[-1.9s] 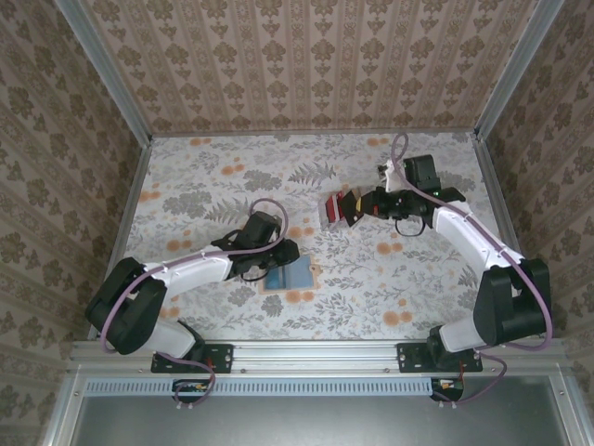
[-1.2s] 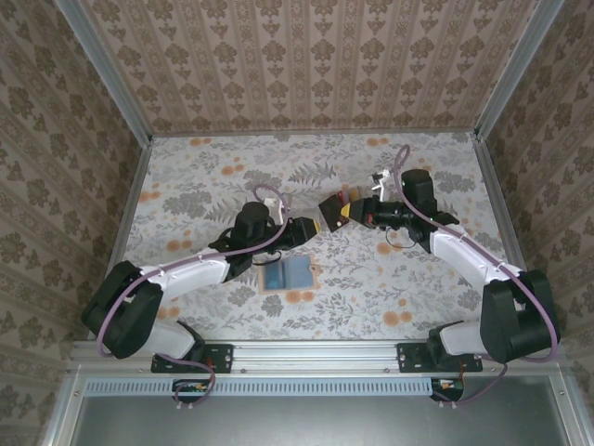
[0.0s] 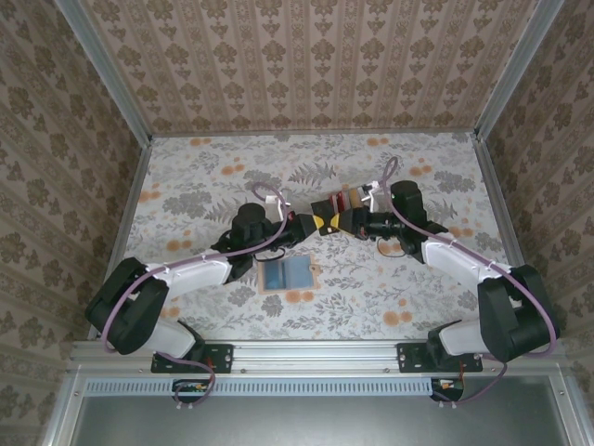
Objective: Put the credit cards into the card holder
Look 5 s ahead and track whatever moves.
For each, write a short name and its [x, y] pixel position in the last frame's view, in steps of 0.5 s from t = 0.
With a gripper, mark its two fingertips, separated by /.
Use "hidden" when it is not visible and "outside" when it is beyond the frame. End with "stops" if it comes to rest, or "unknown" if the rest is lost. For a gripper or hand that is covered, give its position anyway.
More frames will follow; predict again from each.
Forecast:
black credit card: [325, 217] [322, 229] [320, 233] [318, 235] [303, 262] [296, 273] [294, 274] [292, 274] [290, 273] [287, 272] [285, 271]
robot's left gripper: [321, 222]/[321, 222] [315, 233]/[315, 233] [316, 237]/[316, 237] [311, 238]/[313, 236] [270, 252]/[277, 248] [248, 281]/[254, 277] [249, 285]/[255, 281] [252, 285]/[257, 282] [255, 284]/[260, 281] stops
robot's right gripper: [331, 223]/[334, 225] [331, 225]/[336, 229] [326, 225]/[329, 228] [324, 229]/[324, 229] [306, 257]/[306, 257] [300, 268]/[300, 268] [297, 268]/[297, 268] [293, 267]/[294, 267] [294, 267]/[294, 267] [295, 269]/[296, 269] [290, 265]/[290, 265]

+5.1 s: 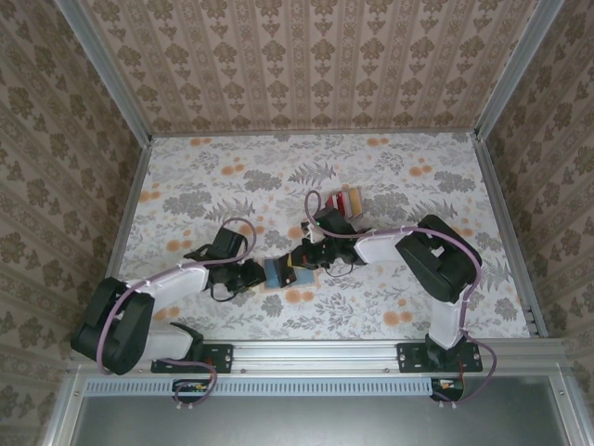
black credit card: [285, 270] [279, 271] [274, 271] [275, 273] [277, 274] [278, 275] [287, 274] [295, 272] [301, 266] stops
tan card holder with blue sleeves: [289, 271] [287, 271] [285, 270] [287, 271] [289, 273] [290, 273] [290, 268] [291, 263] stops
robot's left gripper: [259, 282]/[264, 280] [259, 282]/[265, 280] [259, 282]/[265, 280] [260, 281]/[266, 279] [259, 256]/[265, 254] [268, 256]/[274, 254] [263, 274]/[270, 271] [277, 288]/[283, 286] [293, 284]/[300, 283] [296, 276]/[303, 275] [269, 248]/[278, 245]
robot's right gripper: [289, 264]/[290, 264] [286, 264]/[286, 264] [277, 265]/[277, 265] [280, 268]/[289, 268] [306, 272]/[314, 272] [314, 292]/[321, 291] [306, 265]/[312, 265] [288, 251]/[294, 251] [281, 246]/[290, 246] [285, 238]/[298, 237] [311, 234]/[325, 233]

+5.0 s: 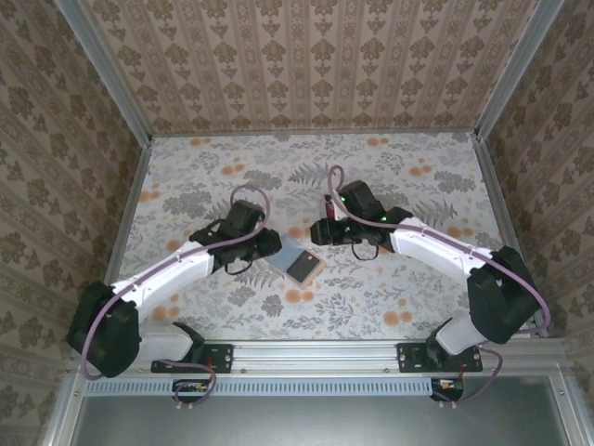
robot's left gripper: [269, 247]/[278, 244] [300, 222]/[307, 220] [286, 239]/[291, 238] [276, 242]/[282, 241] [262, 257]/[268, 256] [257, 262]/[263, 260] [264, 262]/[270, 260] [270, 263]/[276, 262] stops
robot's right gripper: [312, 235]/[326, 234] [349, 248]/[365, 249] [357, 243]/[373, 246] [362, 219]/[378, 224] [352, 200]/[366, 205] [348, 201]/[361, 206] [341, 199]/[354, 204] [341, 200]/[353, 205] [342, 200]/[352, 204] [345, 203]/[351, 205] [347, 202]/[351, 203]

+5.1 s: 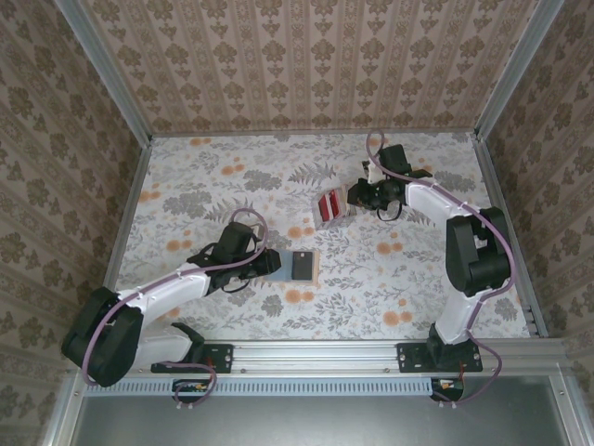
black credit card: hidden hidden hidden [355, 190] [355, 189] [342, 194] [331, 199] [327, 203] [326, 214] [325, 225] [324, 236]
robot's left gripper: [273, 262]/[279, 261] [273, 263]/[279, 262] [273, 263]/[279, 262] [275, 261]/[281, 259] [280, 252]/[290, 247] [303, 222]/[310, 213] [321, 200]/[324, 191] [325, 195]/[325, 194] [324, 210]/[324, 210] [326, 213]/[326, 213] [299, 226]/[301, 222]
robot's right gripper: [347, 201]/[351, 202] [350, 200]/[351, 200] [354, 197]/[355, 197] [361, 192]/[362, 193] [364, 188]/[364, 188] [352, 194]/[353, 194] [342, 198]/[343, 199] [338, 202]/[340, 203] [337, 210]/[343, 214] [330, 220]/[331, 221] [327, 237]/[327, 237]

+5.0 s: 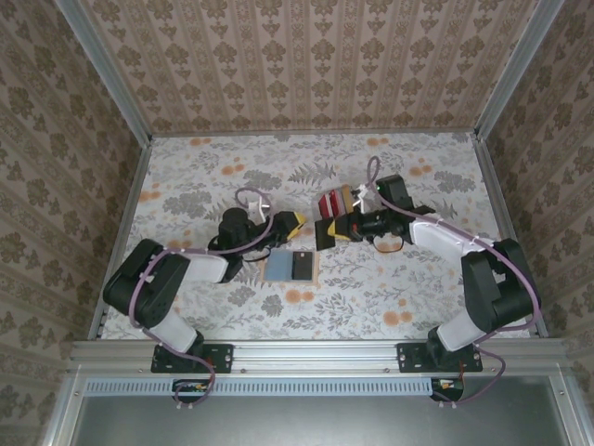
black credit card: [303, 266] [303, 266] [302, 266] [301, 266] [298, 264] [295, 262] [293, 260] [291, 260] [292, 259] stops
black credit card: [325, 234] [306, 266] [300, 268] [296, 267] [293, 264] [289, 262] [286, 261] [285, 261] [284, 260] [281, 259] [280, 257]
robot's left gripper: [302, 224]/[304, 220] [262, 248]/[270, 244] [256, 271]/[265, 267] [260, 274]/[268, 271] [265, 275]/[273, 272] [266, 277]/[273, 274] [266, 274]/[273, 271] [246, 266]/[254, 263] [248, 274]/[254, 273] [253, 272]/[258, 271] [256, 271]/[260, 270]
robot's right gripper: [329, 232]/[329, 233] [308, 265]/[309, 266] [303, 267]/[304, 267] [299, 265]/[300, 265] [297, 263]/[297, 263] [292, 260]/[293, 260] [289, 259]/[289, 259] [289, 259]/[289, 260] [289, 260]/[289, 260] [286, 257]/[286, 257] [280, 256]/[282, 257]

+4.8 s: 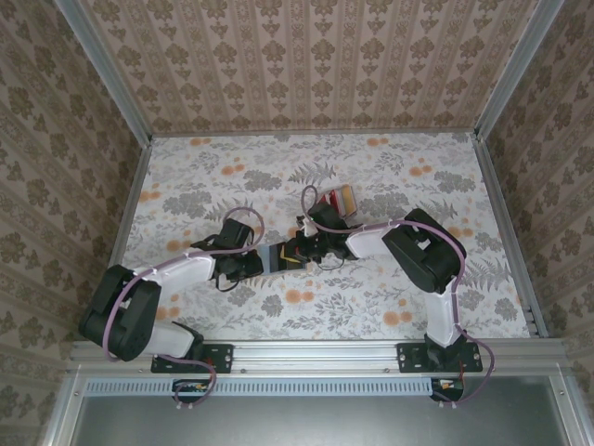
black credit card: [293, 256] [298, 256] [301, 256] [303, 255] [304, 255] [306, 255] [307, 255] [307, 255] [306, 254] [305, 251] [301, 248]
tan card holder with blue sleeves: [281, 257] [286, 256] [289, 256] [290, 256] stops
robot's left gripper: [255, 271]/[259, 270] [258, 270]/[262, 269] [260, 268]/[264, 267] [263, 267]/[267, 266] [264, 267]/[267, 266] [265, 266]/[268, 265] [264, 268]/[272, 266] stops
robot's right gripper: [282, 256]/[283, 257] [278, 256]/[286, 258] [294, 257]/[299, 257] [293, 259]/[295, 259] [286, 259]/[289, 259] [300, 258]/[302, 258] [317, 252]/[325, 253] [321, 255]/[333, 259] [309, 254]/[322, 258] [304, 254]/[316, 258] [296, 251]/[308, 255]

